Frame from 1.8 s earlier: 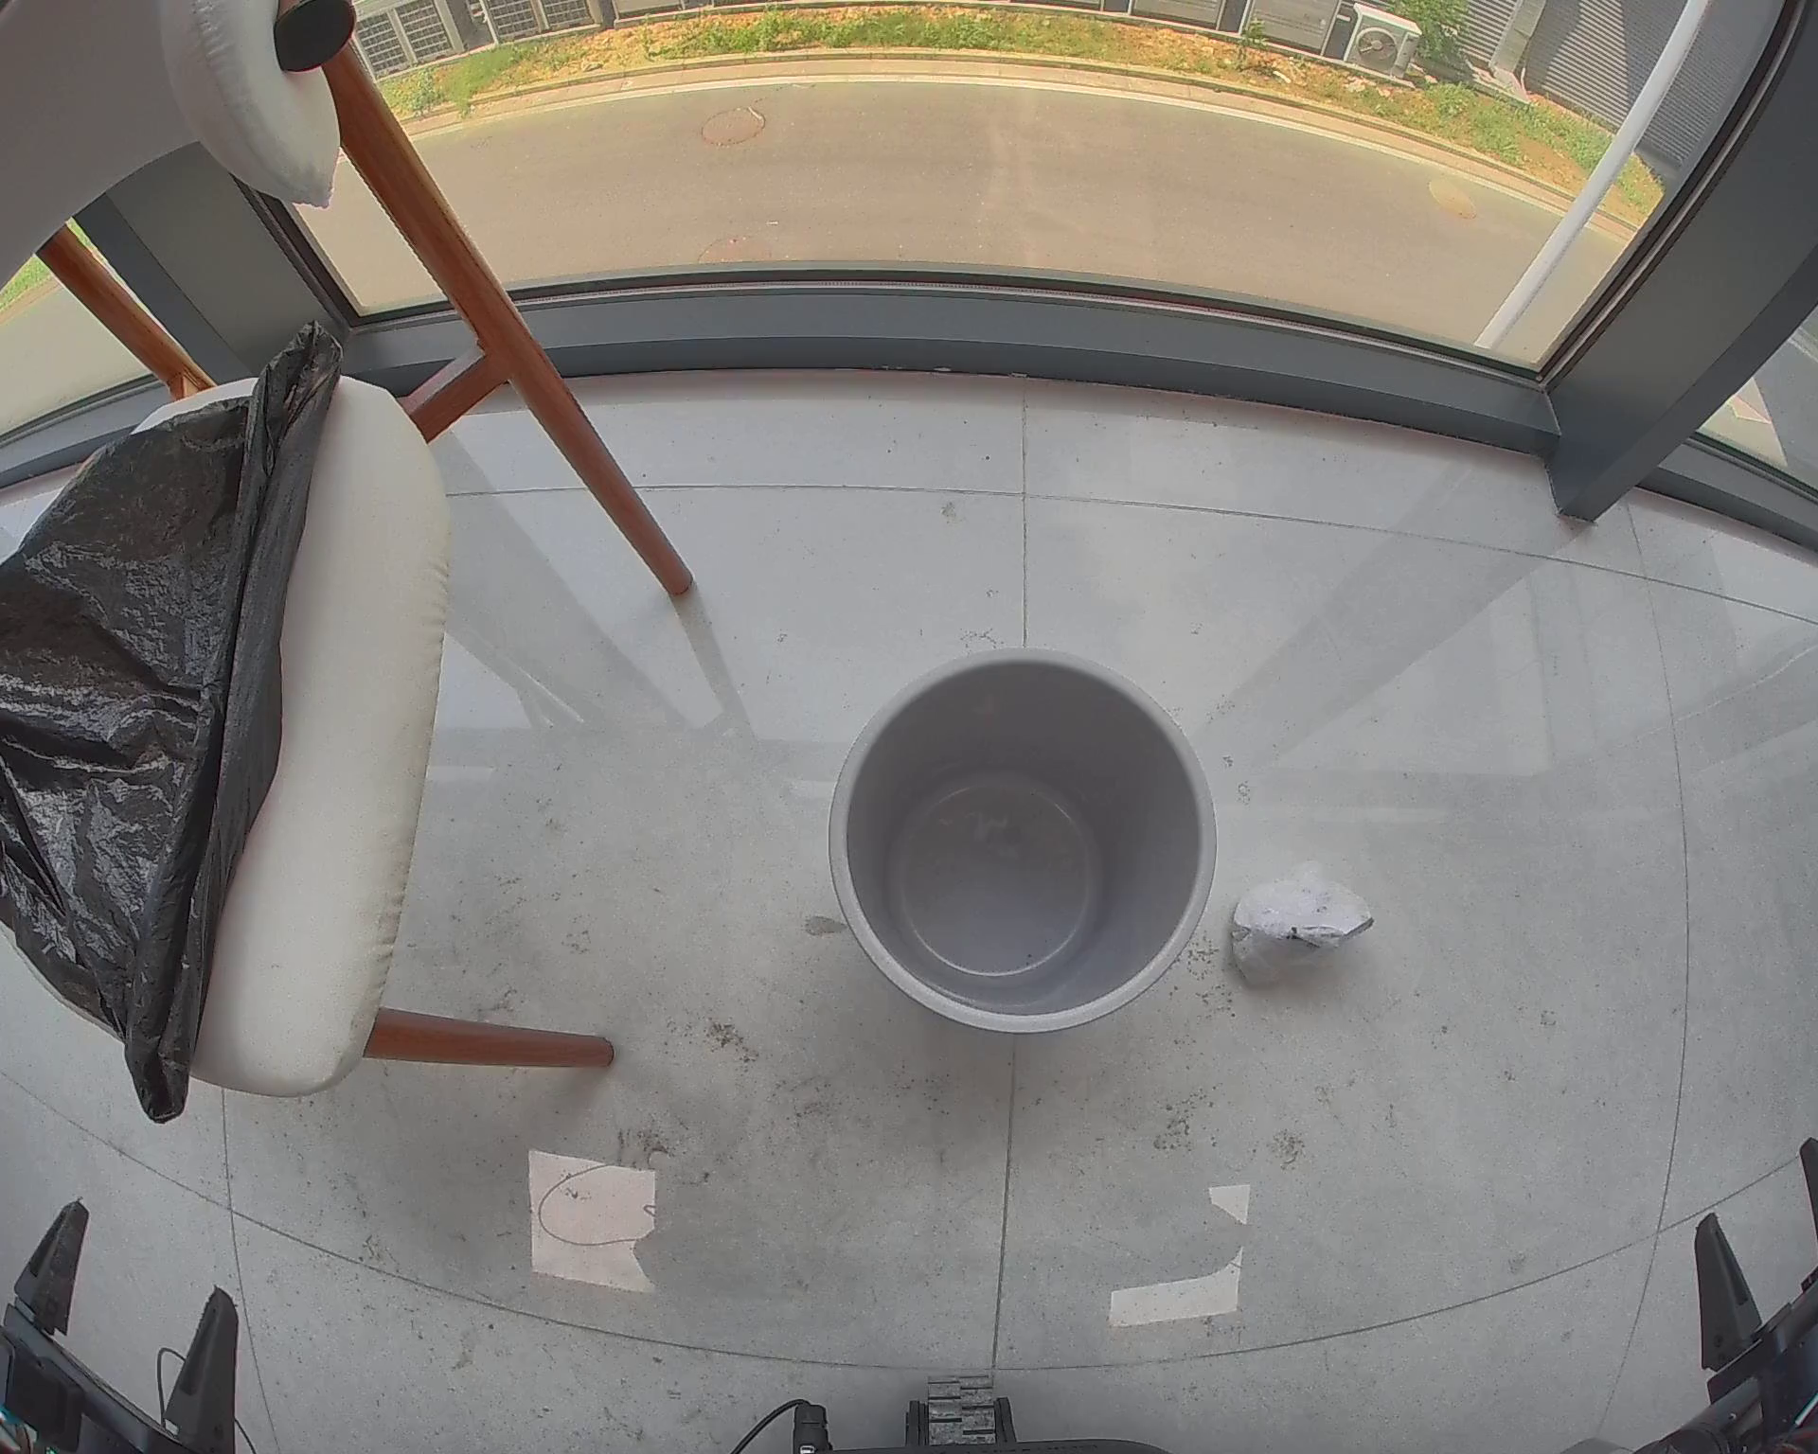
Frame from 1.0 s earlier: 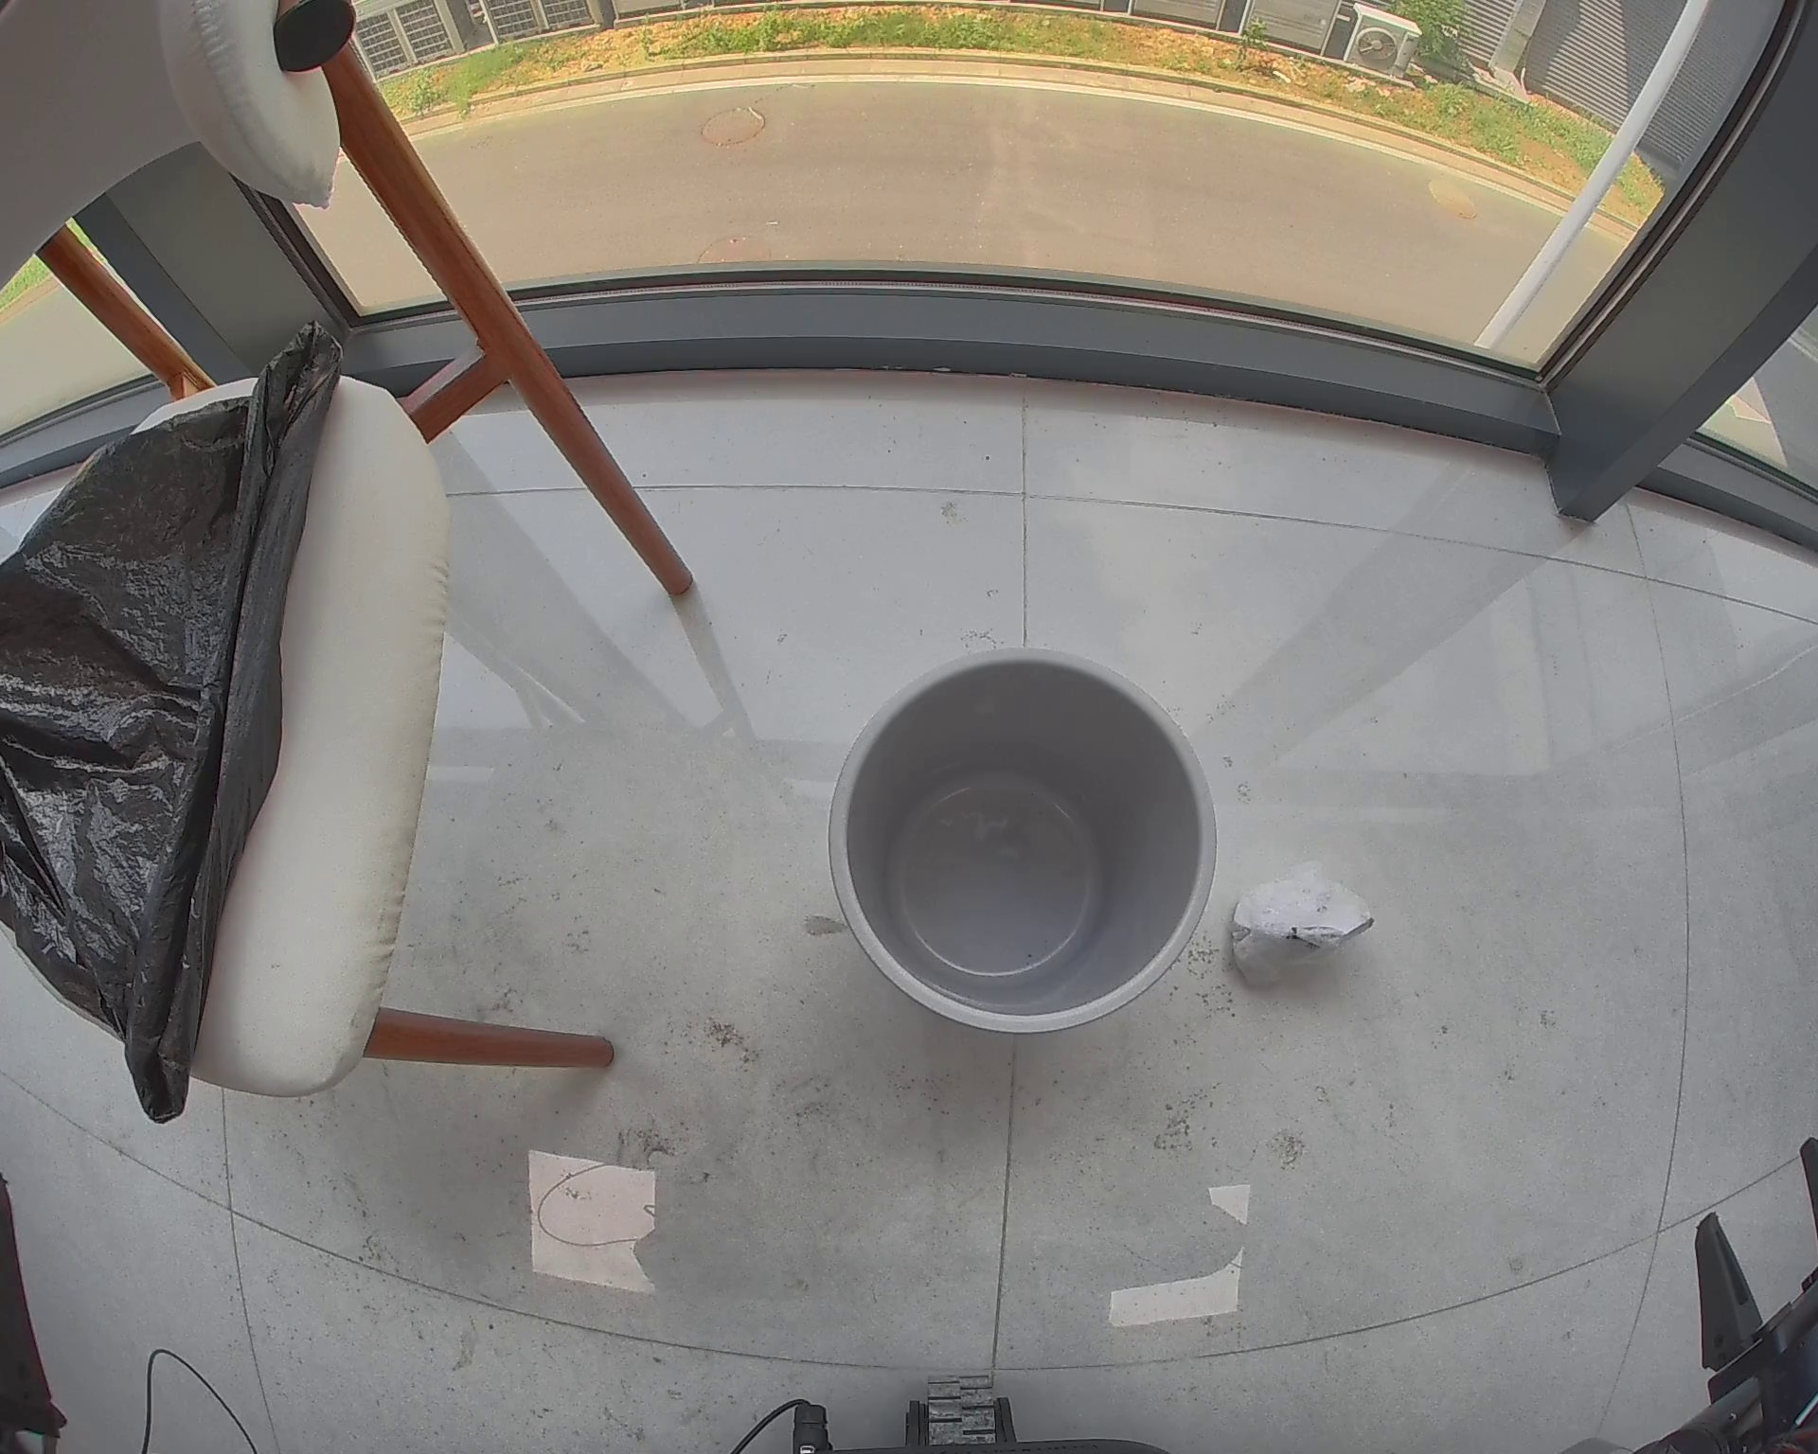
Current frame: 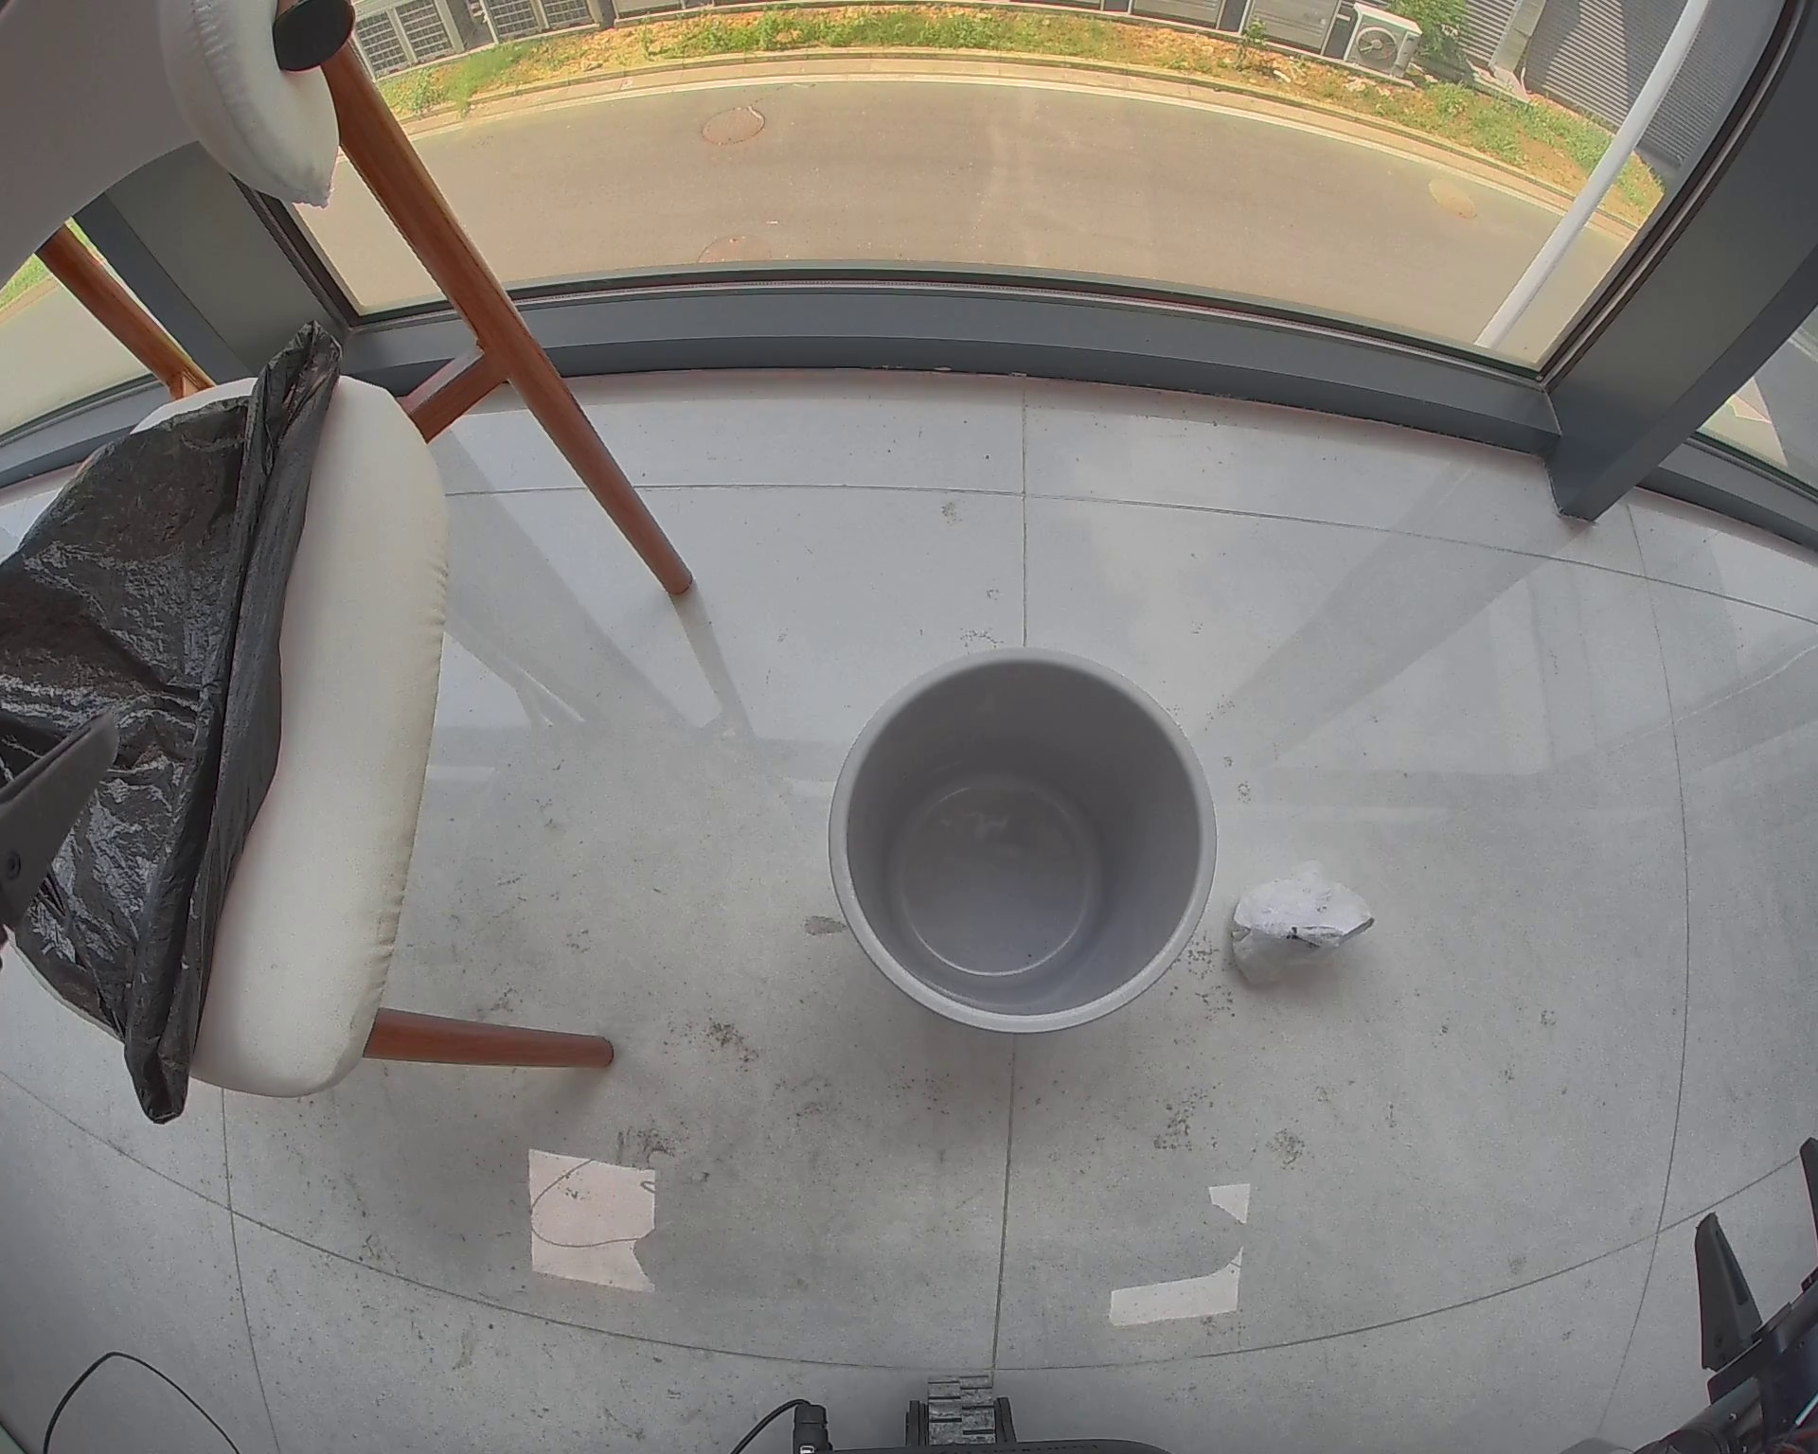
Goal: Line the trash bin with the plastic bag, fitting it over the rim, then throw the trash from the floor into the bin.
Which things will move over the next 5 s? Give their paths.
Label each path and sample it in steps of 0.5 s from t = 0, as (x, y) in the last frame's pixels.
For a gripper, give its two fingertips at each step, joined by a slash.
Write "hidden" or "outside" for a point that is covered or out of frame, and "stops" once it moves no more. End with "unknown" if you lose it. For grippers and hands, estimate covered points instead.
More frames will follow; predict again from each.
black plastic bag: (142, 710) (142, 710) (142, 710) (142, 710) (142, 710) (142, 710) (145, 710) (165, 703) (153, 653) (119, 625) (207, 607)
robot's left gripper: outside/(108, 727) (50, 681)/(151, 710) (45, 685)/(147, 716) (60, 679)/(165, 710) (162, 608)/(282, 639) (205, 606)/(332, 630) (285, 611)/(296, 613) (301, 624)/(309, 626) (248, 577)/(250, 576) (183, 464)/(181, 457) (180, 548)/(169, 545)

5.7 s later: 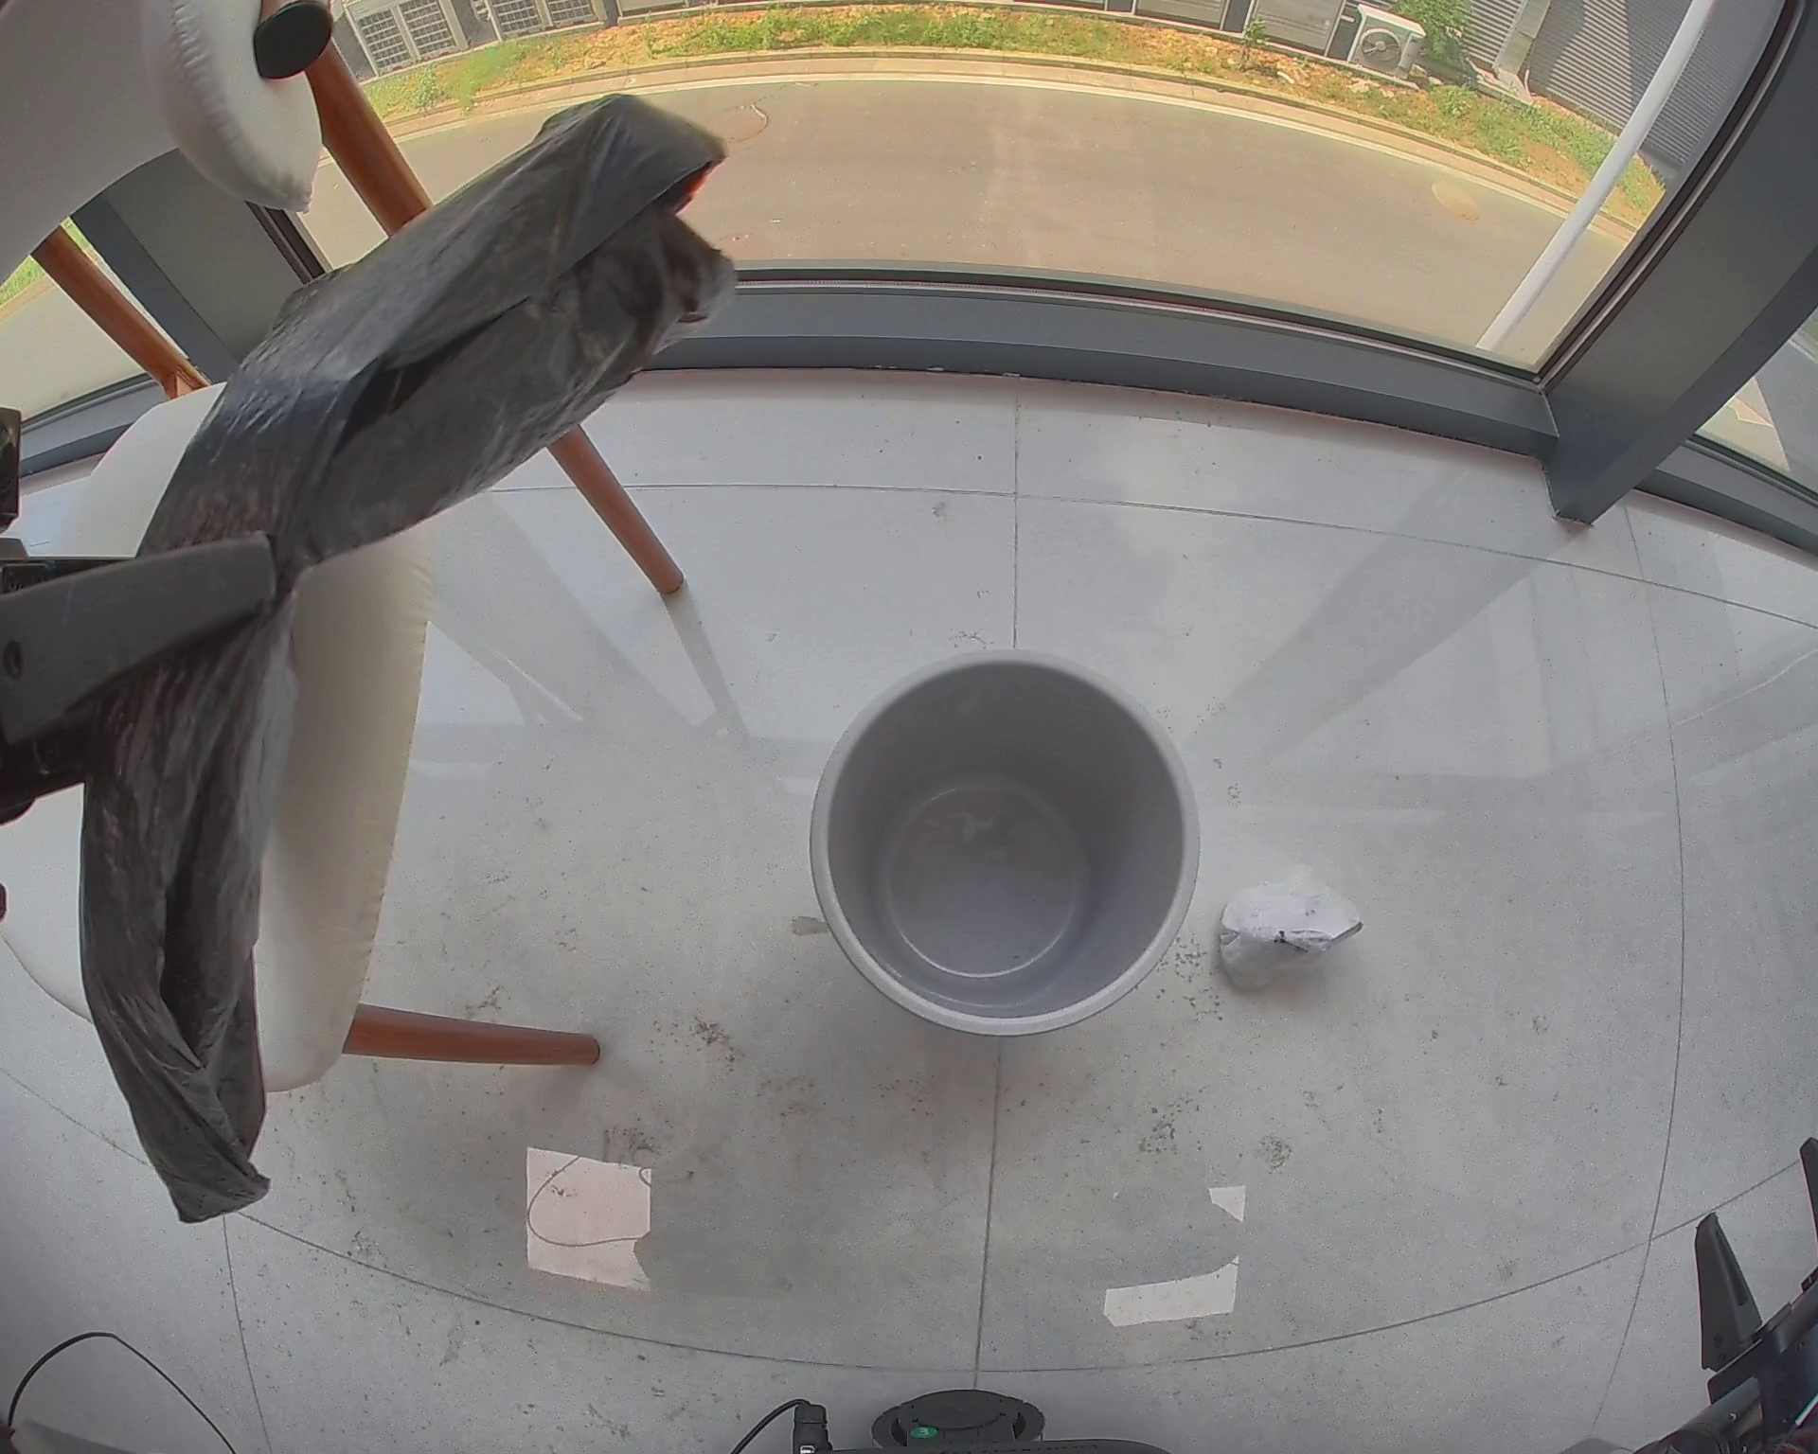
black plastic bag: (329, 582) (599, 653) (787, 721) (851, 783) (868, 836) (865, 846) (863, 819) (890, 855) (916, 872) (915, 843) (901, 818)
robot's left gripper: (269, 554)/(253, 553) (520, 675)/(503, 675) (734, 684)/(727, 683) (854, 790)/(853, 792) (921, 808)/(925, 809) (903, 821)/(907, 823) (897, 753)/(903, 756) (943, 863)/(950, 870) (981, 926)/(988, 933) (970, 888)/(976, 898) (941, 845)/(946, 857)
robot's right gripper: (1709, 1217)/(1804, 1151) (1708, 1217)/(1804, 1151) (1708, 1217)/(1804, 1150) (1708, 1217)/(1804, 1151) (1708, 1217)/(1803, 1151) (1709, 1217)/(1805, 1150) outside (1771, 680)/(1798, 713) (1489, 555)/(1595, 624) (1216, 619)/(1386, 655) (990, 661)/(1194, 683)

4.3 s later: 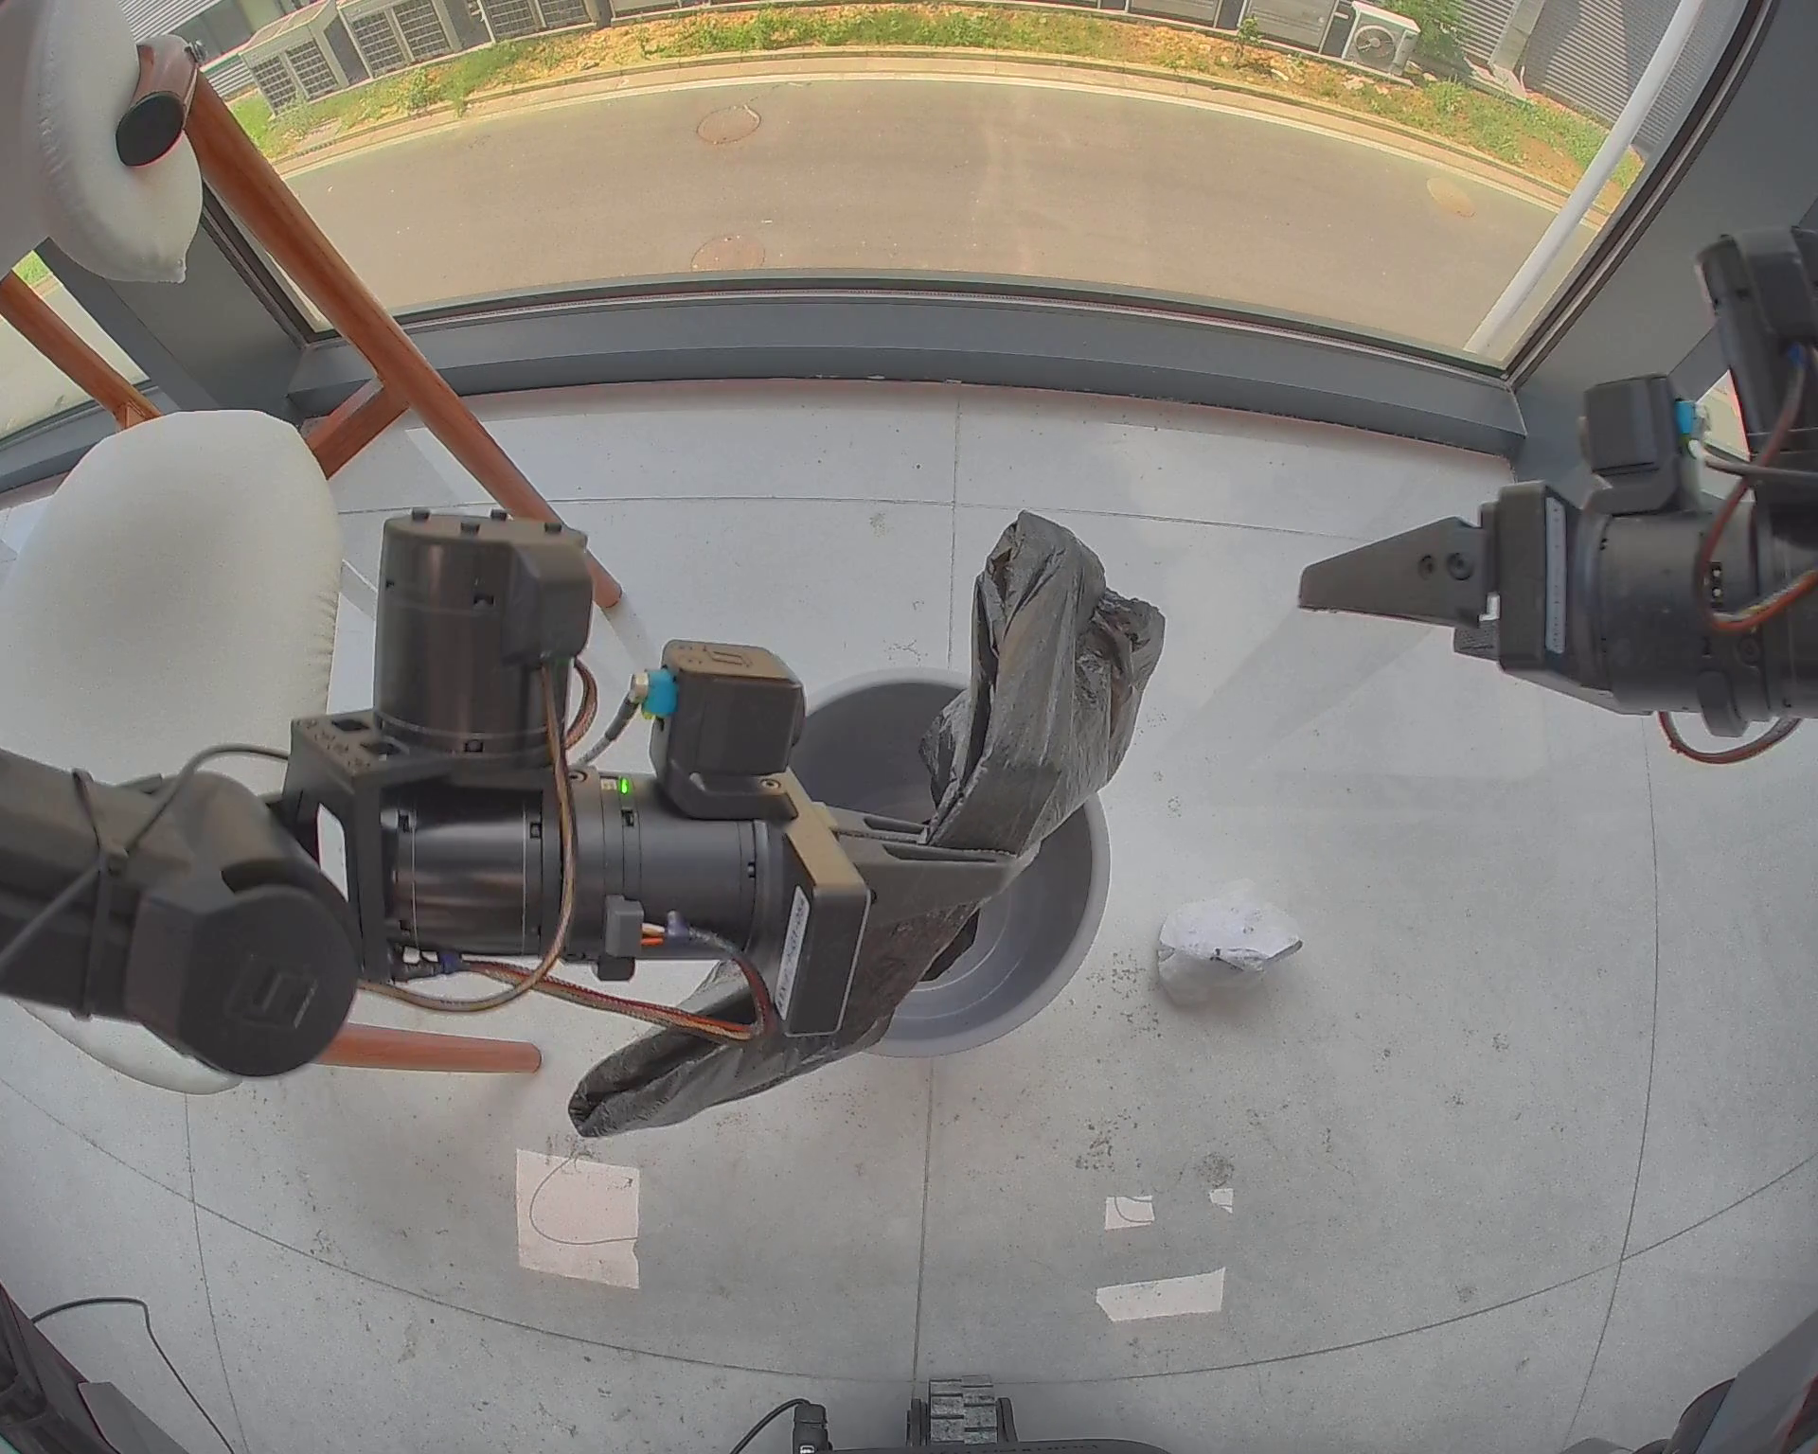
black plastic bag: (923, 860) (903, 818) (898, 818) (892, 818) (886, 818) (875, 827) (870, 833) (886, 820) (883, 803) (881, 788) (876, 765)
robot's left gripper: (999, 857)/(1007, 864) (931, 856)/(936, 868) (947, 832)/(952, 843) (955, 811)/(961, 822) (952, 811)/(958, 822) (947, 808)/(953, 819) (929, 777)/(935, 788) (906, 746)/(913, 757) (854, 699)/(860, 709) stops
robot's right gripper: (1308, 593)/(1460, 641) (1077, 649)/(1269, 672) (905, 697)/(1118, 725) (922, 769)/(1138, 797) (906, 701)/(1116, 736) (997, 686)/(1189, 701) (1067, 737)/(1261, 740) (1100, 759)/(1288, 755) (1125, 728)/(1309, 715) (1072, 600)/(1268, 604) (1061, 577)/(1261, 584)

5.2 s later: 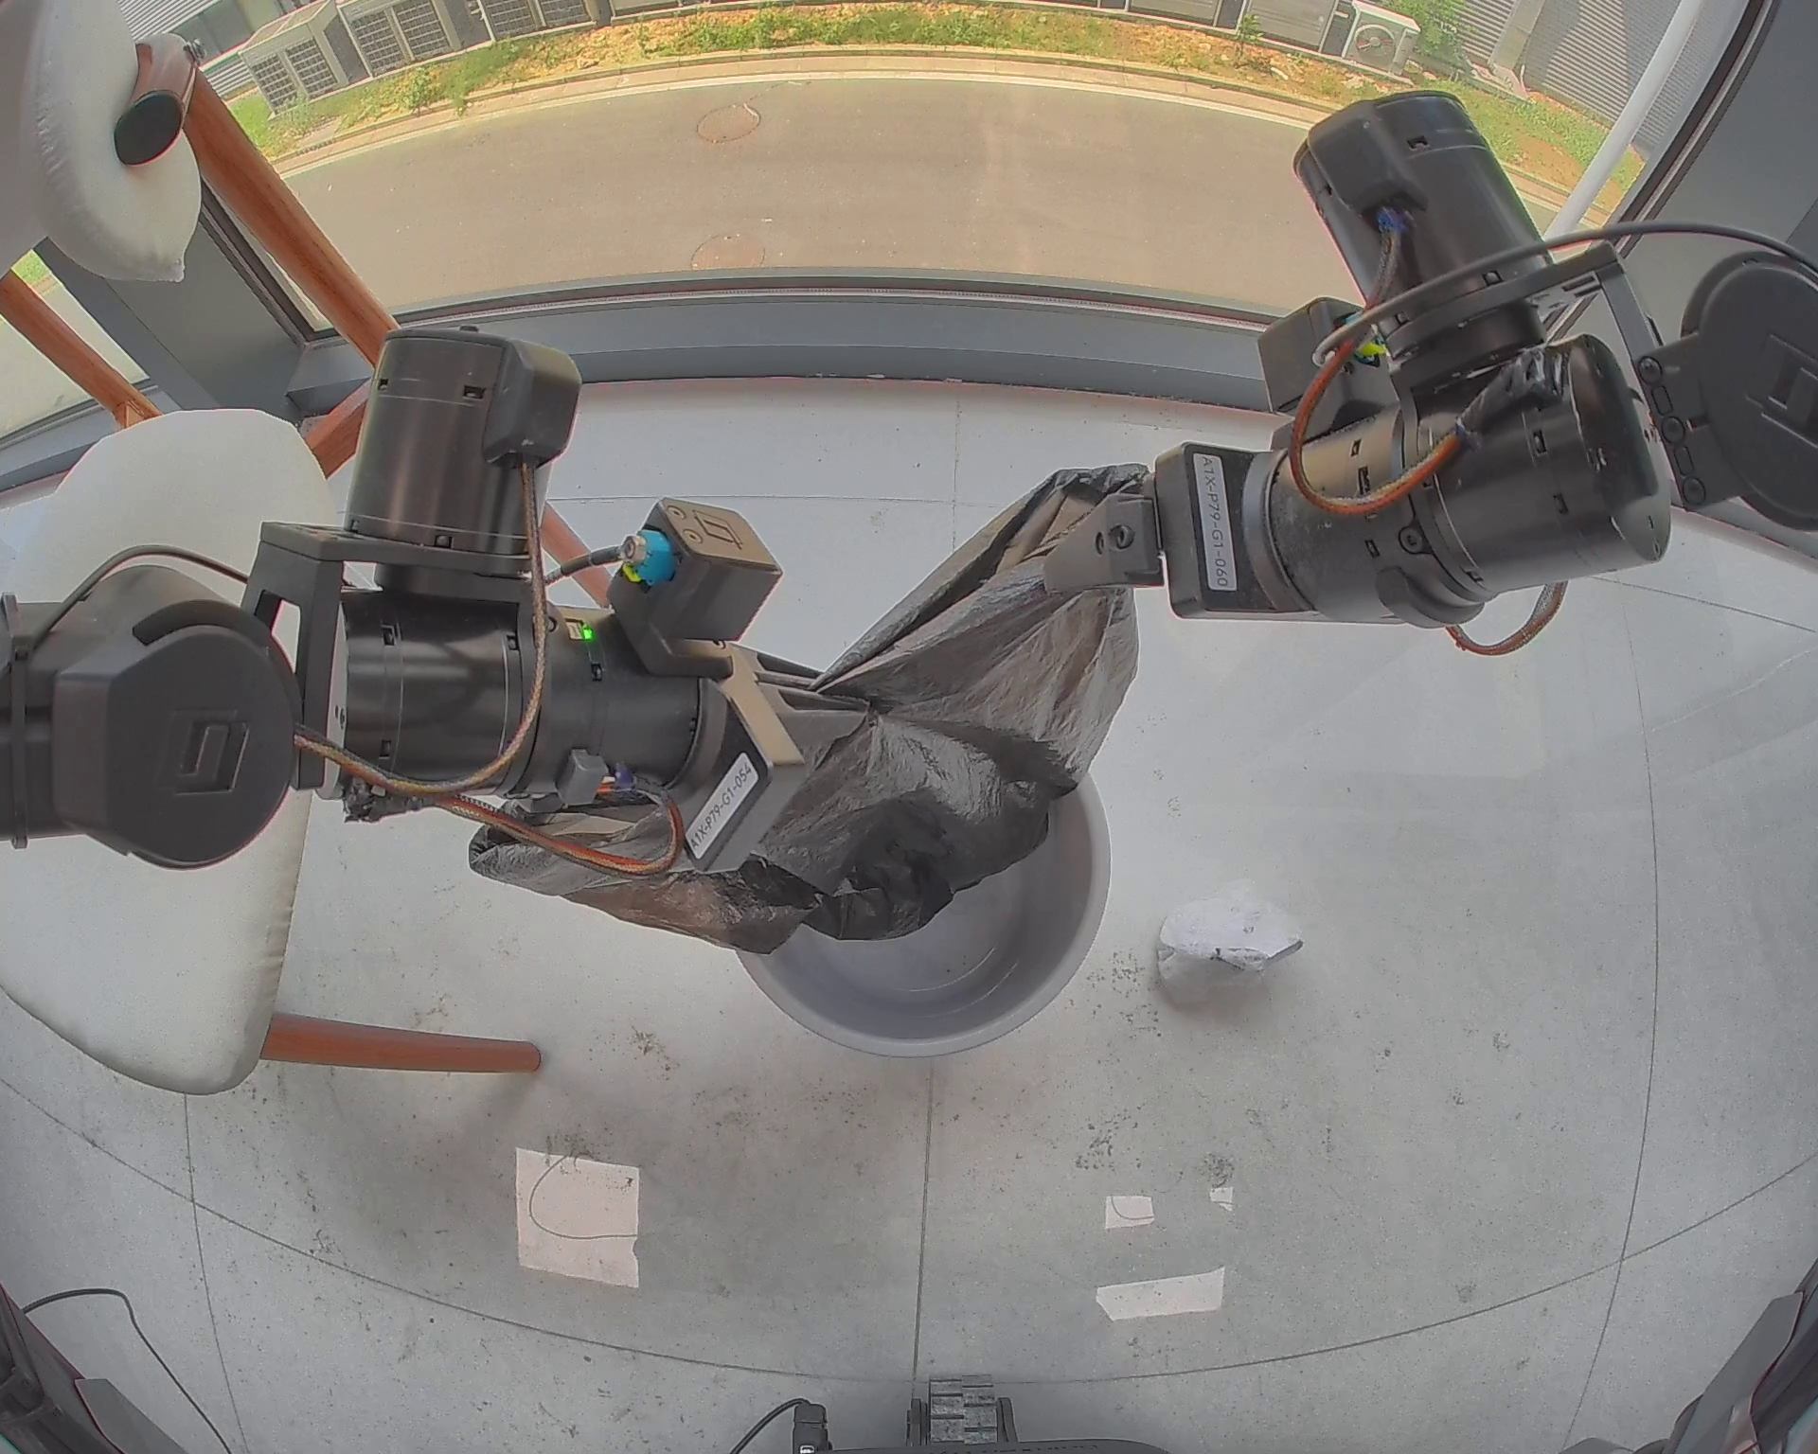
black plastic bag: (872, 753) (869, 755) (872, 761) (861, 784) (896, 777) (931, 771) (974, 750) (983, 724) (983, 733) (988, 730) (932, 744)
robot's left gripper: (851, 703)/(858, 713) (849, 727)/(855, 737) (849, 713)/(856, 723) (841, 709)/(848, 718) (854, 677)/(862, 685) (802, 696)/(919, 807) (779, 619)/(935, 720) (772, 540)/(913, 639) (845, 554)/(969, 659) (932, 657)/(937, 662) (862, 674)/(868, 679)
robot's right gripper: (1060, 576)/(1258, 584) (1035, 526)/(1224, 539) (1034, 575)/(1220, 579) (1123, 680)/(1140, 678) (1144, 600)/(1152, 600) (1139, 652)/(1148, 652) (1162, 666)/(1170, 666) (1171, 660)/(1179, 659) (1139, 693)/(1147, 692) (1146, 689)/(1154, 688) (1148, 643)/(1205, 640)

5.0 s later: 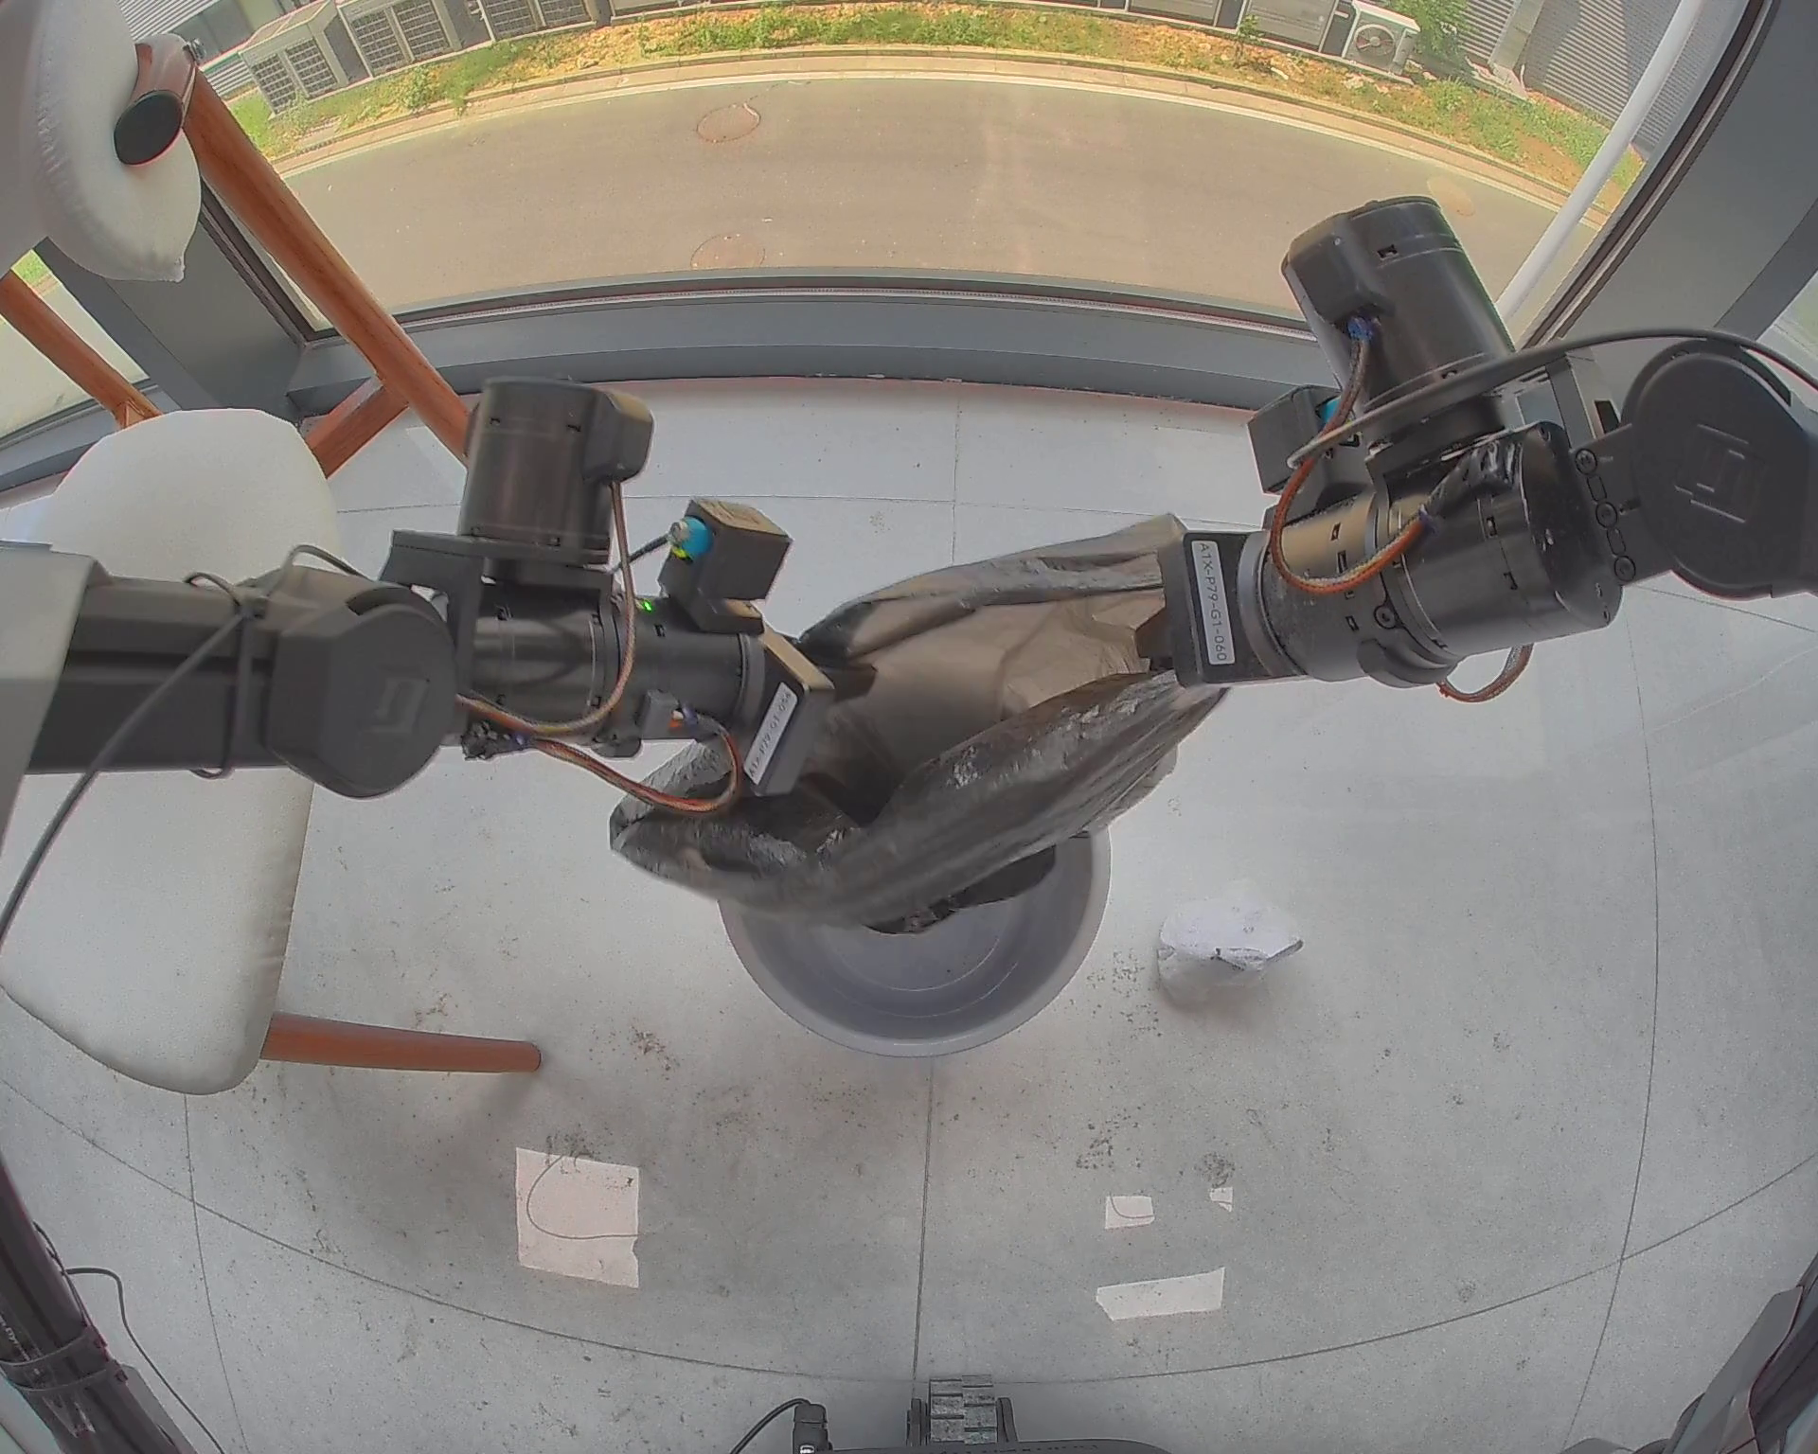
black plastic bag: (932, 744) (898, 716) (893, 716) (888, 716) (885, 707) (881, 690) (915, 721) (932, 838) (926, 860) (908, 844) (907, 848)
robot's left gripper: (862, 674)/(868, 679) (859, 615)/(866, 619) (859, 631)/(866, 635) (843, 619)/(850, 623) (843, 625)/(850, 628) (844, 629)/(851, 633) (827, 652)/(834, 655) (706, 755)/(713, 759) (685, 778)/(692, 781) (695, 788)/(701, 791) (703, 685)/(775, 717)
robot's right gripper: (1148, 643)/(1205, 640) (1055, 779)/(1239, 779) (893, 826)/(1075, 835) (885, 926)/(1053, 926) (905, 844)/(1061, 848) (942, 760)/(958, 761) (1041, 814)/(1049, 813) (1185, 907)/(1193, 906) (1193, 905)/(1201, 904) (1129, 960)/(1284, 930) (1137, 747)/(1302, 737)

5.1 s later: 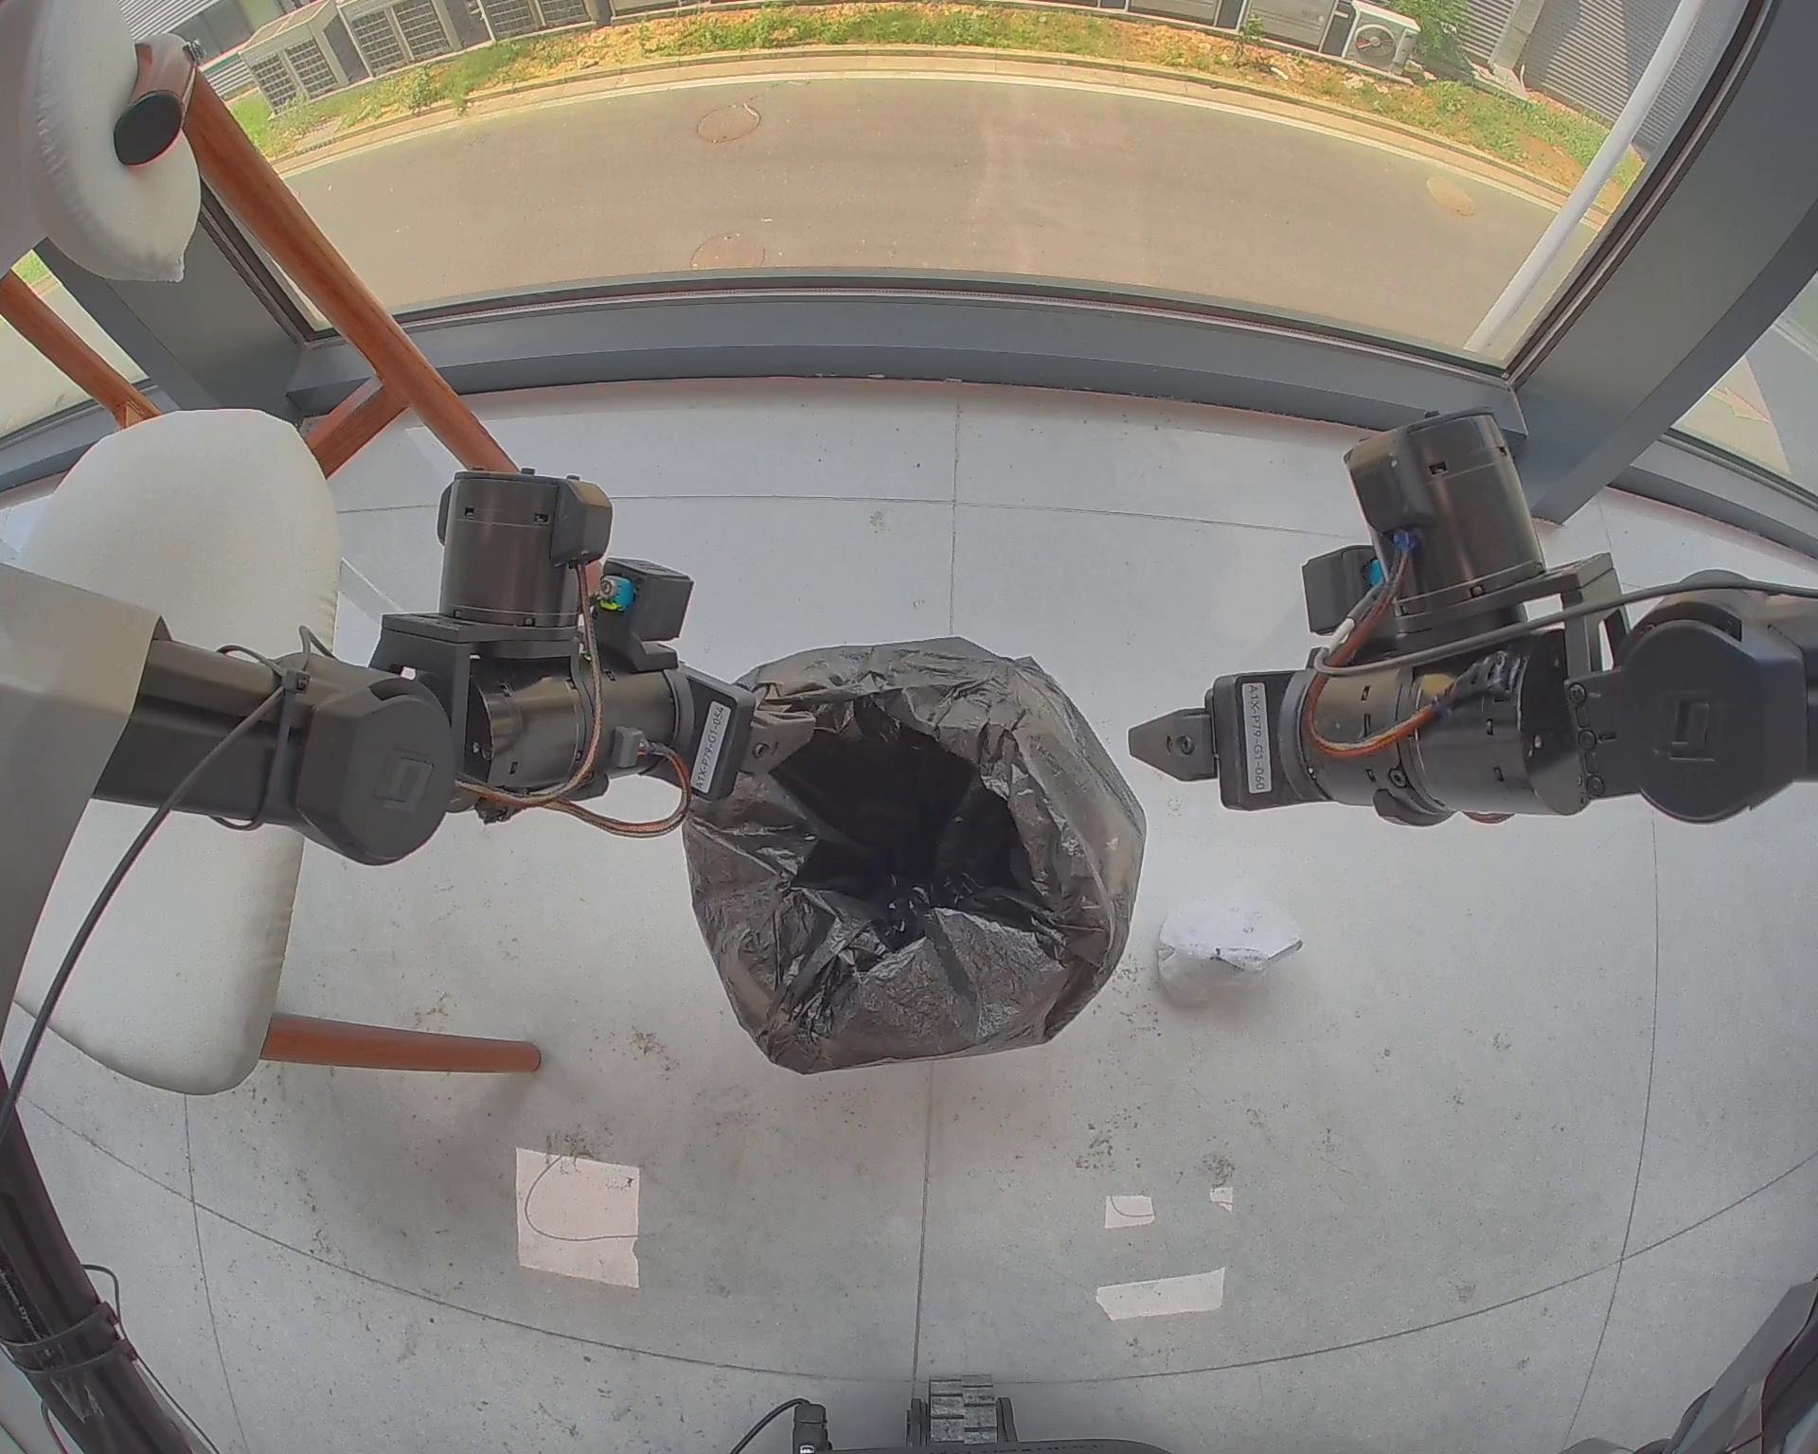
black plastic bag: (912, 855) (909, 863) (909, 863) (909, 863) (915, 855) (912, 843) (918, 836) (918, 852) (918, 852) (918, 807) (915, 792)
robot's left gripper: (681, 674)/(803, 726) (657, 624)/(805, 633) (484, 429)/(617, 371) (418, 390)/(536, 314) (428, 417)/(546, 350) (438, 420)/(555, 358) (445, 403)/(562, 340) (458, 384)/(579, 318) (470, 351)/(587, 282) (471, 330)/(586, 256) (348, 352)/(400, 266)
robot's right gripper: (1141, 744)/(1305, 729) (1104, 774)/(1249, 696) (978, 770)/(1115, 691) (930, 762)/(1018, 709) (1015, 678)/(1020, 675) (1008, 610)/(1127, 556) (1187, 656)/(1311, 629) (1047, 679)/(1179, 652) (1334, 728)/(1450, 732) (1472, 850)/(1569, 863) (1470, 854)/(1551, 864)

